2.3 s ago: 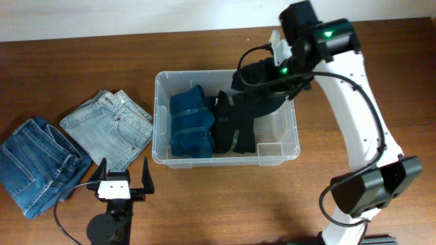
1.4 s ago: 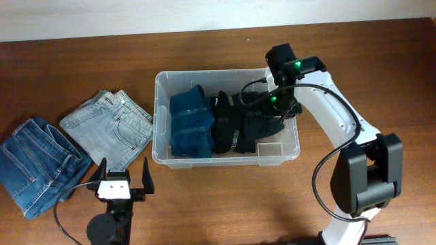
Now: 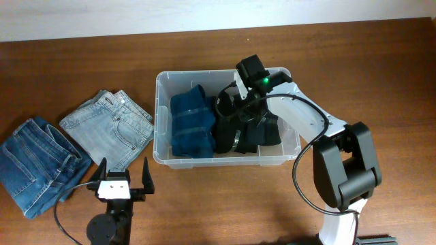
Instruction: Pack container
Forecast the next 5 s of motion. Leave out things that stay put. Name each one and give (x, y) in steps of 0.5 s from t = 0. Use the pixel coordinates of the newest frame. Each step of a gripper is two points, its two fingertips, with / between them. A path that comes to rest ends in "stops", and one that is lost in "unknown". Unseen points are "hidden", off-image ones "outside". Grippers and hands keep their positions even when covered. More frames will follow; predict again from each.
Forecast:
robot's left gripper: (106, 159)/(144, 158) (106, 159)/(144, 158) (106, 159)/(144, 158) (106, 158)/(144, 158) (106, 162)/(145, 163) (85, 158)/(129, 154) (86, 151)/(123, 133) (84, 153)/(111, 129) (91, 165)/(111, 142) (96, 170)/(116, 149) (100, 166)/(119, 144)
robot's right gripper: (249, 112)/(251, 111) (254, 84)/(262, 81) (342, 69)/(382, 76) (369, 71)/(409, 84) stops

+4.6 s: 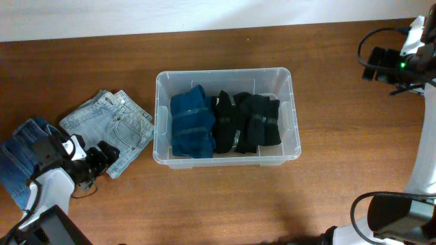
folded light blue jeans: (109, 130) (109, 130) (109, 130) (110, 128) (111, 127) (108, 125) (99, 126) (102, 135) (106, 144) stops
robot's left gripper: (98, 172)/(118, 151) (102, 164)/(121, 143) (100, 165)/(118, 142) (103, 153)/(111, 142) (109, 147)/(110, 146) (97, 132)/(99, 130) (88, 123)/(90, 121) (91, 146)/(92, 144) (92, 168)/(108, 148) (96, 163)/(104, 153) (95, 165)/(107, 149)

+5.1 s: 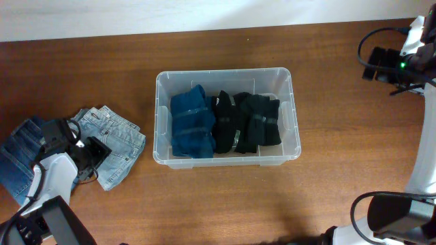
folded light blue jeans: (106, 145) (107, 143) (110, 121) (139, 79) (179, 62) (236, 84) (265, 101) (252, 111) (248, 114) stops
robot's left gripper: (95, 164)/(107, 150) (100, 156)/(102, 154) (95, 128)/(97, 125) (106, 85)/(109, 83) (203, 62)/(207, 62) (269, 84)/(272, 85) (266, 105)/(268, 105) (244, 112)/(254, 114) (220, 113)/(244, 119) (224, 120)/(247, 127) (222, 123)/(246, 128)

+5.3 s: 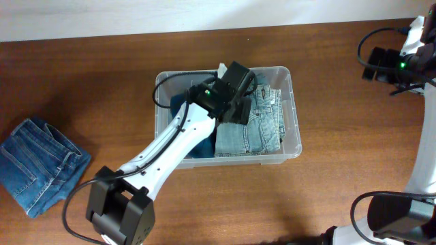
folded dark blue jeans: (40, 165) (40, 165) (40, 165) (40, 165) (40, 165) (40, 165) (40, 165) (40, 165) (40, 165) (40, 165) (48, 155)
robot's left gripper: (207, 103)/(241, 109) (224, 94)/(244, 97) (229, 101)/(248, 105) (252, 90)/(272, 95) (250, 99)/(271, 105) (149, 62)/(189, 60) (40, 102)/(80, 81) outside/(5, 117) (12, 171)/(12, 171) (38, 183)/(38, 183) (47, 169)/(47, 169)

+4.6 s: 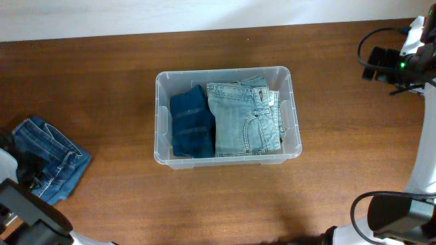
folded dark blue jeans: (40, 165) (50, 153) (58, 143) (58, 143) (58, 143) (58, 143) (58, 143) (58, 143) (59, 140) (61, 134) (62, 132)
robot's left gripper: (38, 180)/(38, 180) (54, 160)/(54, 160) (72, 147)/(72, 147) (58, 149)/(58, 149) (38, 160)/(38, 160) (39, 165)/(39, 165) (30, 151)/(30, 151) (41, 159)/(41, 159) (38, 153)/(38, 153) (50, 133)/(50, 133) (72, 92)/(72, 92)

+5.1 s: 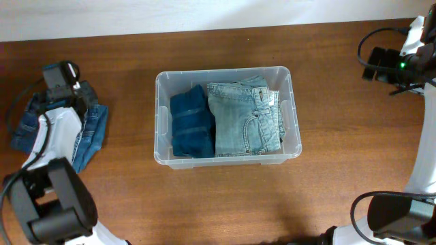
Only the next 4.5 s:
robot's left gripper: (80, 94)/(80, 94) (92, 112)/(92, 112) (99, 127)/(99, 127) (108, 138)/(108, 138) (88, 111)/(88, 111) (87, 117)/(87, 117) (87, 130)/(87, 130) (83, 129)/(83, 129) (37, 157)/(38, 155) (42, 179)/(55, 149)

